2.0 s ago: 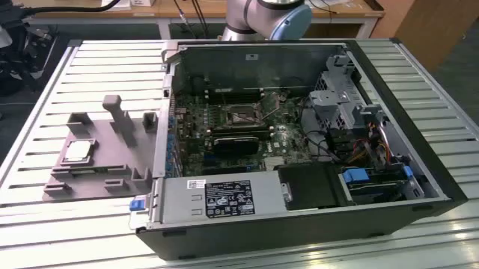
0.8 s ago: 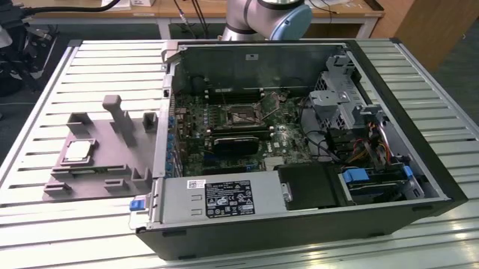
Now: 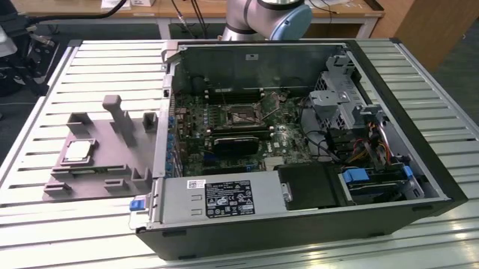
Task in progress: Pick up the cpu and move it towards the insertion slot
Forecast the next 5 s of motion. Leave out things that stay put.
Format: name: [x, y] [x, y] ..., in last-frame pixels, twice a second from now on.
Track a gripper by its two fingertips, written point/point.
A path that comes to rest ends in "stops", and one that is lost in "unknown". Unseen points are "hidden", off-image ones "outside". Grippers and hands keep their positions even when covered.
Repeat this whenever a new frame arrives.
gripper: [47, 97]/[47, 97] [50, 101]/[49, 101] [52, 106]/[52, 106] [54, 110]/[54, 110] [56, 114]/[56, 114] [58, 118]/[58, 118] [60, 122]/[60, 122] [61, 124]/[61, 124] [62, 127]/[62, 127] [62, 130]/[62, 130] [64, 134]/[64, 134]

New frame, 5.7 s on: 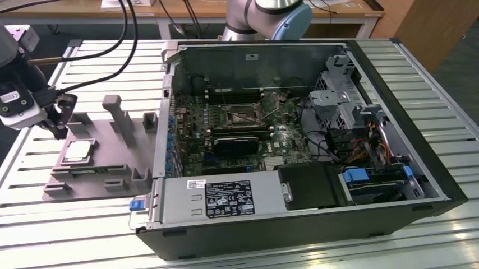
gripper: [67, 138]/[67, 138] [69, 141]/[69, 141] [72, 143]/[72, 143] [74, 146]/[74, 146] [76, 148]/[76, 148] [77, 148]/[77, 148] [78, 148]/[77, 148] [78, 149]/[78, 149] [79, 151]/[79, 151] stops

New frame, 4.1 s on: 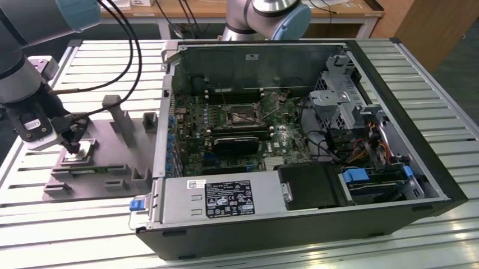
gripper: [79, 151]/[79, 151] [79, 151]/[79, 151] [82, 151]/[75, 151] [86, 151]/[71, 151] [90, 150]/[66, 151] [92, 150]/[65, 151] stops

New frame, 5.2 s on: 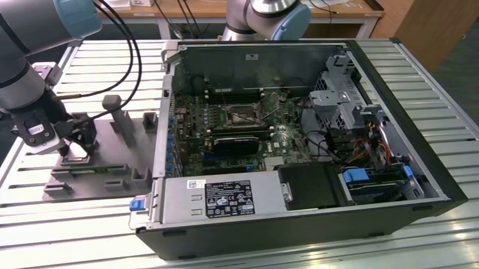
silver square CPU: [78, 151] [77, 151] [76, 150] [75, 149] [72, 146] [69, 143] [65, 139] [60, 134] [56, 128] [51, 121] [45, 114]
gripper: [94, 152]/[69, 153] [92, 153]/[71, 154] [92, 153]/[71, 153] [91, 151]/[70, 152] [89, 148]/[67, 149] [86, 145]/[64, 146] [83, 141]/[61, 142] [79, 136]/[56, 137] [75, 131]/[51, 131] [70, 124]/[45, 125] [65, 118]/[39, 118]

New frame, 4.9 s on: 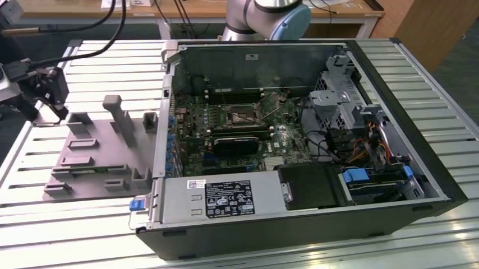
silver square CPU: [46, 116] [40, 108] [35, 102] [28, 95] [21, 87] [17, 82] [17, 80] [20, 79] [28, 79] [37, 79] [47, 78]
gripper: [66, 119]/[41, 120] [61, 112]/[34, 113] [56, 106]/[29, 106] [51, 98]/[22, 99] [45, 91]/[16, 92] [41, 85]/[11, 86] [41, 85]/[10, 86] [44, 85]/[14, 86] [53, 85]/[23, 86] [63, 84]/[33, 85] [73, 84]/[43, 85]

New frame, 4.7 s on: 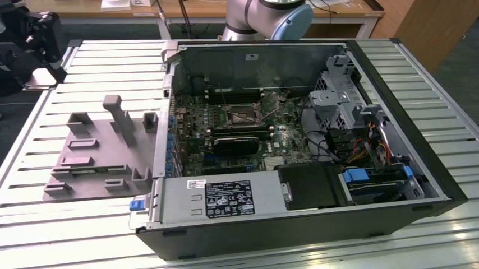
silver square CPU: [40, 78] [51, 78] [63, 77] [76, 77] [91, 76] [106, 76] [120, 75] [134, 75] [147, 74] [161, 74] [175, 74]
gripper: [67, 84]/[37, 85] [77, 84]/[47, 85] [89, 84]/[59, 85] [101, 84]/[72, 84] [115, 83]/[86, 84] [130, 83]/[101, 83] [144, 83]/[116, 83] [158, 82]/[130, 83] [173, 82]/[145, 82] [187, 82]/[159, 82] [201, 81]/[173, 82]

